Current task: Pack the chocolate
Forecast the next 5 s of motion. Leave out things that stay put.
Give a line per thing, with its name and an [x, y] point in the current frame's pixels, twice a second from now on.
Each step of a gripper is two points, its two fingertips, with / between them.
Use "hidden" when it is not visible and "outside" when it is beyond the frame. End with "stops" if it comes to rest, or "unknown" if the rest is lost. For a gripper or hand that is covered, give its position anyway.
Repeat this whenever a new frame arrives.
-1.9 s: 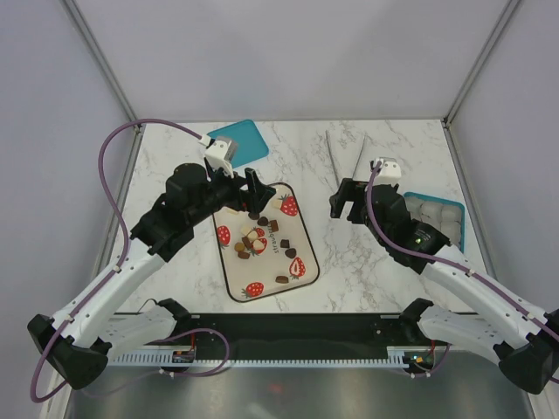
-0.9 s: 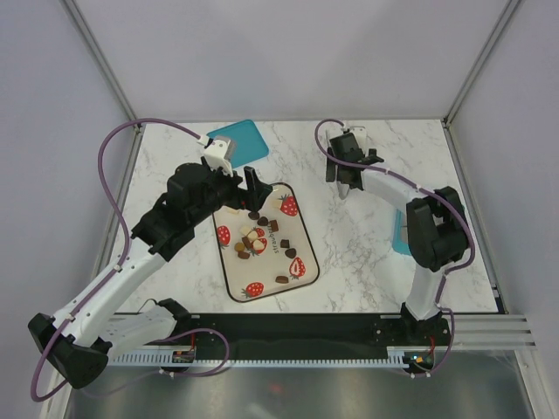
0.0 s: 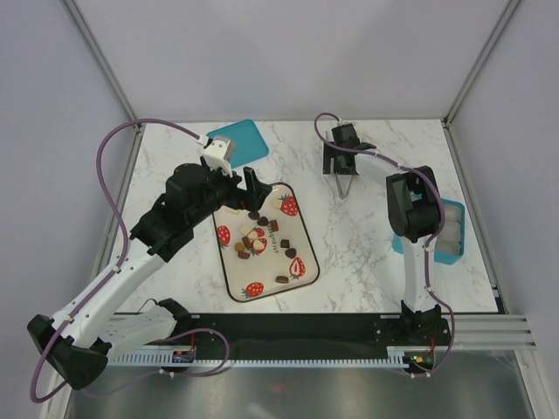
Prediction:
metal tongs: [345, 161] [342, 160] [343, 158] [349, 162] [350, 169] [330, 196] [316, 231] [313, 249] [313, 252] [312, 251] [321, 227]
dark square chocolate: [285, 244] [285, 244] [285, 244] [285, 244] [285, 244] [285, 244] [285, 244] [285, 244] [285, 243] [285, 239] [300, 206]
robot's left gripper: [242, 178]/[270, 187] [242, 178]/[269, 186] [241, 177]/[269, 186] [241, 177]/[269, 186] [241, 177]/[269, 186] [235, 175]/[264, 182] [218, 171]/[250, 175] stops
robot's right gripper: [332, 171]/[357, 171] [331, 163]/[355, 164] [332, 162]/[355, 162] [342, 176]/[361, 175] [342, 175]/[360, 173] [325, 196]/[341, 192] [312, 236]/[324, 228] [309, 258]/[320, 249] [309, 261]/[319, 252] [309, 257]/[315, 252] [315, 229]/[322, 225]

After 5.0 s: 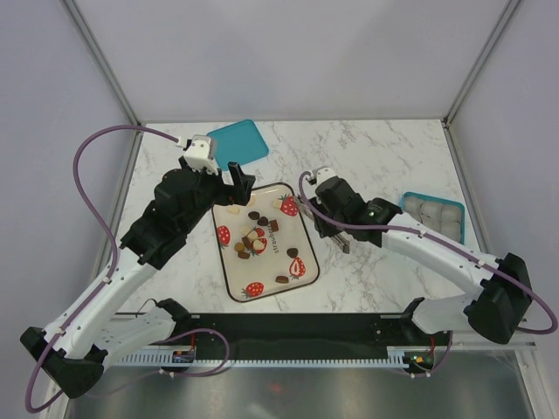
metal tongs: [321, 224] [381, 203] [414, 202] [422, 210] [424, 212] [411, 209] [387, 203] [320, 231] [315, 250] [317, 258] [317, 253]
dark square chocolate: [301, 203] hidden hidden hidden hidden hidden hidden [446, 215] stops
dark rounded chocolate: [292, 252] [292, 252] [292, 252] [292, 252] [292, 252] [292, 252] [292, 252] [292, 252] [292, 252] [292, 252] [292, 240]
robot's left gripper: [221, 172]/[253, 176] [228, 174]/[258, 180] [233, 176]/[263, 183] [235, 177]/[264, 184] [235, 177]/[264, 184] [235, 177]/[264, 184] [232, 177]/[262, 183] [228, 176]/[258, 181] stops
robot's right gripper: [318, 226]/[325, 222] [386, 191]/[394, 192] [424, 212]/[432, 214] [430, 223]/[438, 225] [431, 225]/[440, 228] [429, 224]/[442, 227] [392, 204]/[405, 205] [317, 230]/[329, 225] [311, 259]/[323, 248] [315, 266]/[325, 256] [317, 267]/[326, 259]

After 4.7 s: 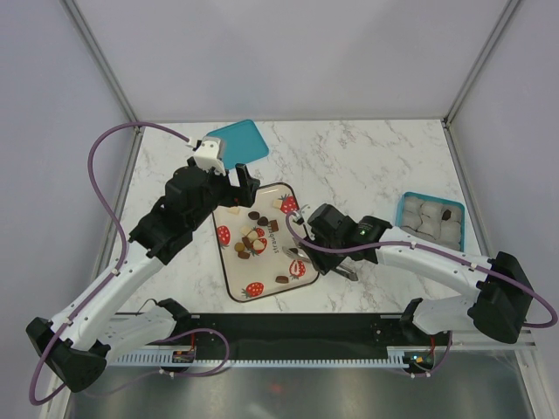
metal tongs: [319, 261] [315, 245] [335, 224] [388, 214] [420, 229] [426, 232] [426, 232] [427, 231] [428, 220] [425, 204] [356, 216]
dark rounded chocolate: [293, 251] [292, 230] [292, 217] hidden hidden hidden hidden hidden hidden [447, 235] hidden
robot's right gripper: [316, 268]/[326, 258] [317, 262]/[324, 256] [320, 216]/[328, 214] [395, 216]/[404, 217] [421, 236]/[430, 239] [428, 239]/[437, 242] [428, 239]/[436, 242] [427, 238]/[439, 243] [425, 237]/[439, 242] [424, 211]/[437, 215] [350, 217]/[362, 216]

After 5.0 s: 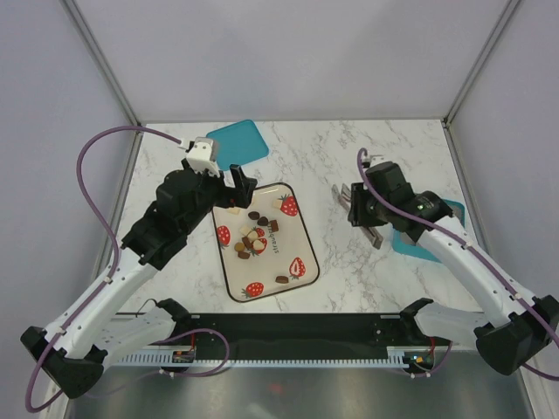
metal tongs: [357, 215] [333, 244] [309, 273] [309, 283] [311, 285] [310, 270] [345, 230] [379, 220] [413, 225] [438, 225] [443, 234]
brown oblong chocolate: [281, 279] [281, 279] [281, 279] [283, 278] [284, 273] [281, 258] hidden hidden hidden hidden hidden
robot's left gripper: [224, 175]/[254, 180] [214, 172]/[246, 175] [214, 172]/[246, 175] [214, 172]/[246, 175] [215, 172]/[247, 175] [214, 172]/[246, 175] [220, 174]/[251, 178] [241, 185]/[266, 194] [248, 213]/[271, 217] [245, 223]/[271, 231] [244, 223]/[271, 231]
robot's right gripper: [350, 217]/[362, 216] [301, 266]/[312, 259] [301, 285]/[312, 275] [306, 292]/[316, 282] [308, 293]/[316, 285] [301, 272]/[310, 266] [343, 212]/[353, 214] [393, 222]/[403, 226] [398, 222]/[408, 227] [428, 230]/[437, 237] [432, 241]/[440, 249]

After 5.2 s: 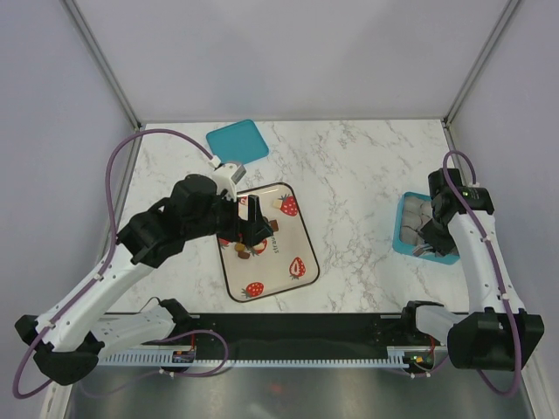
metal tongs: [441, 241] [441, 241] [442, 239] [447, 216] [379, 202] [307, 209] [295, 212] [292, 216] [294, 216] [349, 200] [409, 203]
white square chocolate: [277, 203] [277, 203] [277, 203] [277, 203] [277, 203] [277, 203] [277, 203] [277, 203] [278, 200] [337, 179] hidden
robot's left gripper: [244, 222]/[271, 230] [245, 223]/[272, 232] [244, 221]/[271, 229] [243, 220]/[271, 228] [243, 235]/[269, 243] [216, 212]/[245, 221] [206, 210]/[237, 218] stops
robot's right gripper: [429, 247]/[437, 255] [429, 247]/[439, 256] [430, 243]/[443, 254] [433, 219]/[445, 229] [366, 204]/[380, 207] [302, 215]/[315, 213] [286, 217]/[299, 212] [287, 221]/[300, 216] [291, 222]/[299, 219] [333, 202]/[341, 201] [407, 212]/[416, 214]

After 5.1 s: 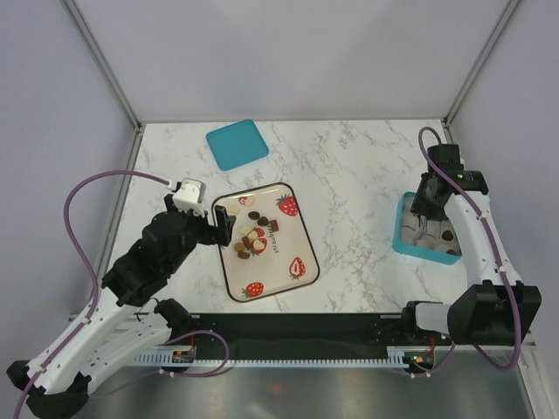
metal tongs: [425, 206] [434, 212] [431, 212] [432, 212] [435, 204] [350, 210] [301, 231] [292, 241] [291, 244] [296, 245] [321, 235]
brown rectangular chocolate: [274, 225] [274, 225] [274, 225] [274, 225] [274, 225] [274, 225] [274, 225] [274, 225] [274, 225] hidden [307, 210]
robot's right gripper: [416, 214]/[425, 217] [427, 215]/[436, 219] [424, 216]/[433, 220] [423, 218]/[434, 224] [425, 210]/[437, 216] [343, 204]/[355, 204] [296, 235]/[308, 231] [287, 246]/[299, 241] [287, 250]/[298, 245] [294, 249]/[302, 246] [347, 226]/[355, 226]

